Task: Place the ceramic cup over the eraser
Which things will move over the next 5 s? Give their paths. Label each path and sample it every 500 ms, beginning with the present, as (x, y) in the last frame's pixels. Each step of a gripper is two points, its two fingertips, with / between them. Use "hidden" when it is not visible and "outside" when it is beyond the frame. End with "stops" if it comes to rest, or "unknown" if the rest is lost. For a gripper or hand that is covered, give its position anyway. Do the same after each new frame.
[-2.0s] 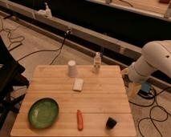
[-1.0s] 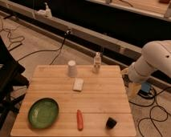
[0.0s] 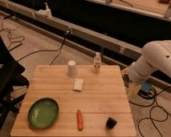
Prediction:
robot's right gripper: (129, 95)/(122, 74) (115, 92)/(108, 71) (102, 88)/(97, 68) (91, 80)/(88, 61) (92, 80)/(89, 61) (91, 77)/(89, 61) (84, 71)/(85, 56) (85, 70)/(86, 55) (78, 69)/(79, 56) (72, 70)/(73, 57) (71, 70)/(73, 58)

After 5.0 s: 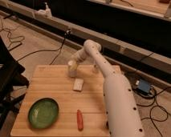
white ceramic cup: (72, 69) (72, 69) (72, 68) (72, 66) (74, 66) (81, 67) (87, 68) (91, 70) (92, 72) (94, 74) (98, 81)
robot's right gripper: (71, 70)/(73, 58) (73, 70)/(74, 62) (74, 66)/(74, 65) (74, 65)/(74, 64) (74, 63)/(74, 62) (80, 64)/(80, 63) (88, 65)/(88, 64) (93, 69)/(92, 68) (92, 69)/(92, 68) (95, 71)/(94, 70) (99, 77)/(99, 76)

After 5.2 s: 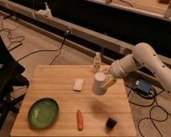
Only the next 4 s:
white ceramic cup: (99, 84) (104, 92) (107, 94) (110, 97) (113, 106) (115, 113) (115, 116) stops
robot's right gripper: (101, 81)/(101, 80) (106, 89)/(106, 88) (106, 89)/(106, 88) (112, 94)/(112, 93) (116, 102)/(116, 101) (119, 109)/(119, 107) (118, 116)/(117, 108) (120, 123)/(117, 102) (120, 123)/(117, 102)

